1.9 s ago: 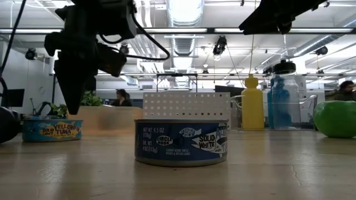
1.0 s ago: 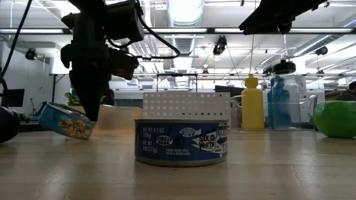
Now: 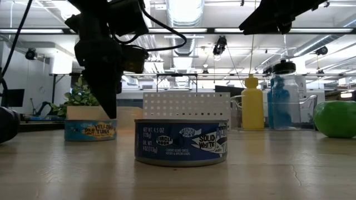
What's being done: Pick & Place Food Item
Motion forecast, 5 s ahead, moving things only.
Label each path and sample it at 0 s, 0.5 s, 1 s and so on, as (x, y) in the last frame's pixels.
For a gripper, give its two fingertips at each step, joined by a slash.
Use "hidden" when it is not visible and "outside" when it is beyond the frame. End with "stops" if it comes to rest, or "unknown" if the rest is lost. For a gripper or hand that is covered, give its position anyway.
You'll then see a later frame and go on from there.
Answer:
teal yellowfin tuna can: (91, 131) (91, 131) (95, 126) (78, 125) (60, 131) (56, 132) stops
robot's left gripper: (113, 118)/(113, 117) (117, 117)/(117, 117) (121, 121)/(121, 121) (121, 131)/(120, 131) (134, 130)/(133, 130) (96, 110)/(95, 110) (79, 120)/(77, 120) (77, 119)/(76, 119) (93, 107)/(91, 107) (90, 98)/(88, 97) (84, 105)/(82, 104)

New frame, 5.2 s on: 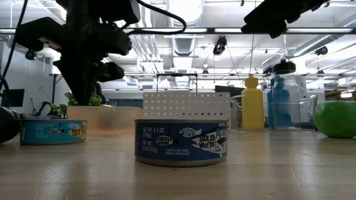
teal yellowfin tuna can: (53, 132) (53, 132) (55, 132) (59, 132) (62, 132) stops
robot's left gripper: (84, 105)/(82, 104) (84, 106)/(82, 106) (81, 117)/(79, 117) (89, 119)/(87, 119) (93, 118)/(91, 118) (93, 118)/(91, 118) (92, 117)/(89, 117) (92, 117)/(90, 117) (92, 117)/(90, 117) (92, 117)/(90, 117) (90, 122)/(88, 122)

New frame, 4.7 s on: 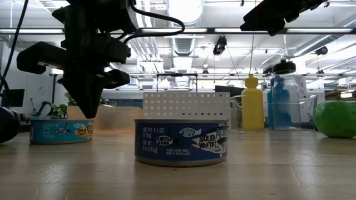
teal yellowfin tuna can: (62, 132) (65, 131) (66, 131) (66, 131) (84, 131) (91, 131) (91, 124) (91, 118) (89, 114) (83, 115) (77, 115)
robot's left gripper: (92, 117)/(90, 117) (91, 122)/(89, 122) (97, 117)/(95, 117) (96, 121)/(94, 121) (106, 121)/(106, 121) (107, 121)/(107, 121) (105, 121)/(105, 121) (100, 126)/(100, 126) (94, 131)/(94, 131) (89, 132)/(89, 132) (92, 131)/(92, 131)

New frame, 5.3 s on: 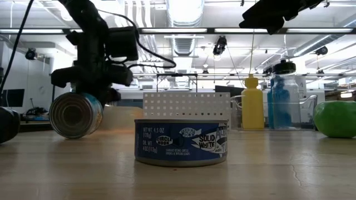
teal yellowfin tuna can: (76, 116) (77, 116) (77, 116) (77, 116) (77, 116) (77, 116) (77, 116) (77, 116) (77, 116) (77, 116) (83, 106)
robot's left gripper: (95, 128)/(95, 128) (108, 116)/(108, 116) (105, 99)/(105, 99) (84, 68)/(84, 68) (67, 63)/(67, 63) (69, 64)/(69, 64) (75, 64)/(75, 64) (85, 75)/(85, 75) (88, 77)/(83, 76) (89, 90)/(75, 90) (91, 102)/(76, 104)
robot's right gripper: (243, 18)/(240, 27) (243, 18)/(240, 27) (243, 18)/(240, 27) (243, 19)/(240, 27) (252, 17)/(245, 26) stops

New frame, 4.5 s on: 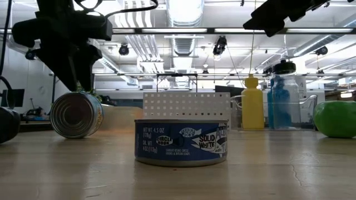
teal yellowfin tuna can: (77, 116) (83, 106) (90, 97) (97, 87) (119, 72) (123, 89) (127, 102) (126, 107) (126, 111) (125, 116) (125, 117)
robot's left gripper: (89, 90)/(75, 90) (91, 102)/(76, 104) (89, 107)/(82, 108) (108, 80)/(103, 78) (121, 66)/(126, 64) (121, 84)/(128, 83) (124, 95)/(131, 95) (125, 104)/(133, 104) (125, 106)/(133, 106) (125, 110)/(133, 111) (121, 110)/(136, 111)

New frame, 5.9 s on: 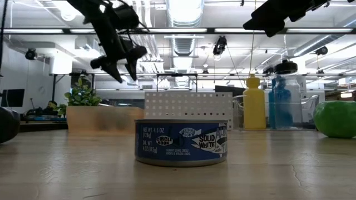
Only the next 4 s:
robot's left gripper: (121, 82)/(134, 80) (127, 60)/(134, 56) (129, 37)/(132, 34) (126, 26)/(128, 22) (129, 33)/(131, 29) (131, 30)/(133, 27) (133, 28)/(135, 24) stops
robot's right gripper: (252, 18)/(245, 28) (252, 18)/(245, 28) (252, 18)/(245, 28) (252, 17)/(244, 27) (258, 25)/(249, 33) (314, 43)/(306, 52) (336, 79)/(341, 83) (339, 92)/(345, 94) (336, 93)/(340, 94)

